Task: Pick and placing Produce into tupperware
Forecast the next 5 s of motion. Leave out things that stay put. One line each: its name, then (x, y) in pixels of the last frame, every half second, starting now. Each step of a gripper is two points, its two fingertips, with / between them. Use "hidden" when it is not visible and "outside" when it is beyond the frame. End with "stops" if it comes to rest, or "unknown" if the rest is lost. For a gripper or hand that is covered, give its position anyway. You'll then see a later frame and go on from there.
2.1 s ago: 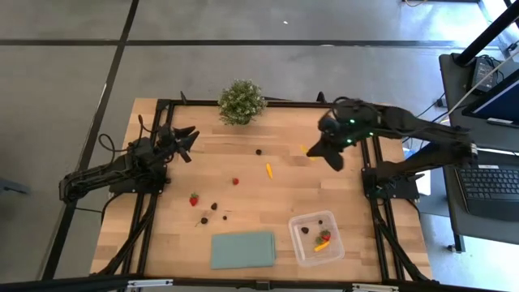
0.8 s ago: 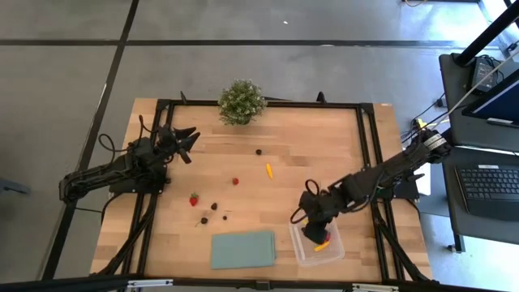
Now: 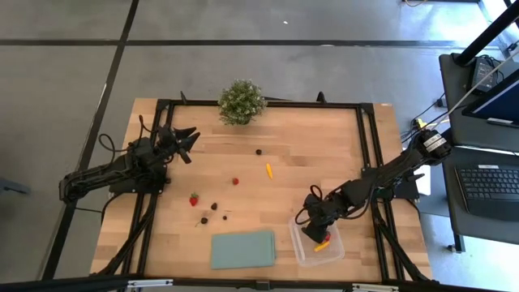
robot's right gripper: (312, 228)/(313, 226) (312, 236)/(315, 231) (283, 206)/(282, 199) (272, 159)/(270, 149) (273, 140)/(276, 134) (265, 150)/(271, 145) (263, 163)/(269, 159) (265, 168)/(271, 164) (268, 175)/(274, 171) stops

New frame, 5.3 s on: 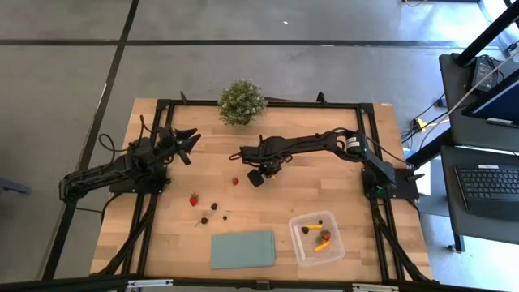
yellow baby corn: (270, 172) hidden hidden (273, 145) (304, 187) hidden hidden hidden hidden hidden (304, 238)
robot's right gripper: (271, 177)/(271, 176) (270, 178)/(271, 178) (256, 171)/(257, 171) (266, 150)/(266, 149) (314, 195)/(314, 195) (307, 231)/(307, 231) (306, 235)/(306, 235) (307, 234)/(309, 233) (307, 239)/(310, 238) (306, 241)/(311, 238) (308, 253)/(316, 248)

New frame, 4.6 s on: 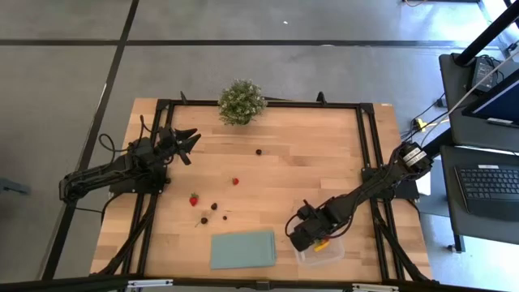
robot's right gripper: (305, 242)/(312, 238) (304, 246)/(312, 241) (275, 190)/(282, 184) (245, 131)/(247, 123) (253, 132)/(256, 122) (251, 142)/(256, 130) (254, 155)/(258, 145) (256, 156)/(259, 145) stops

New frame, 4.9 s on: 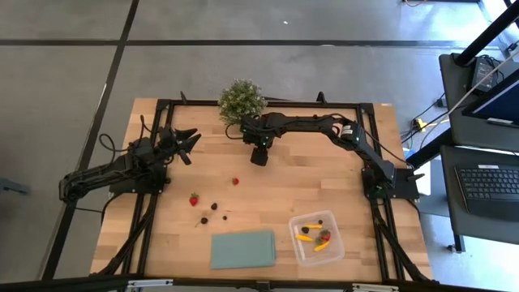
robot's right gripper: (259, 154)/(261, 147) (260, 153)/(262, 149) (251, 147)/(253, 143) (293, 154)/(295, 149) (313, 211)/(316, 206) (318, 229)/(320, 224) (317, 230)/(319, 224) (320, 236)/(322, 231) (291, 196)/(291, 190) (248, 154)/(248, 147) (235, 169)/(235, 163)

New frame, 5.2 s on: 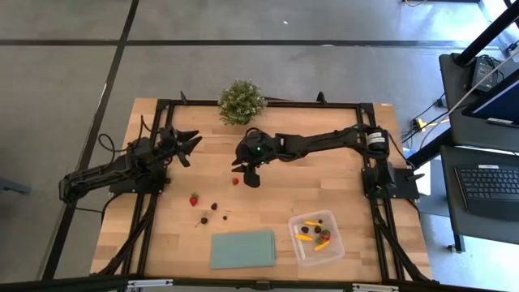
red raspberry: (235, 181) (235, 181) (235, 181) (235, 181) (235, 181) (236, 180) (252, 172) (263, 166) hidden hidden hidden
robot's right gripper: (232, 171)/(232, 165) (230, 170)/(229, 162) (230, 172)/(229, 160) (229, 185)/(228, 173) (234, 189)/(233, 178) (235, 185)/(234, 180) (230, 162)/(231, 157) (277, 189)/(276, 184) (311, 225)/(311, 219) (318, 227)/(318, 222) (317, 230)/(318, 223)

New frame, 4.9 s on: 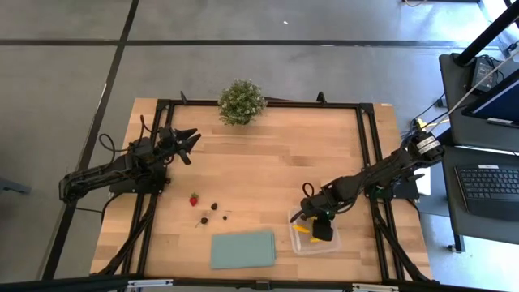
robot's left gripper: (198, 130)/(201, 134) (198, 130)/(201, 134) (198, 130)/(201, 134) (198, 130)/(201, 134) (198, 129)/(201, 134) (198, 129)/(200, 134) (198, 129)/(200, 134) (202, 137)/(204, 147) (202, 141)/(202, 152) (203, 157)/(203, 168) (215, 191)/(213, 201)
robot's right gripper: (317, 230)/(318, 223) (313, 236)/(313, 230) (311, 239)/(311, 233) (308, 238)/(309, 231) (305, 235)/(305, 224) (286, 175)/(285, 163) (282, 139)/(285, 127) (285, 134)/(285, 121) (288, 137)/(287, 126) stops

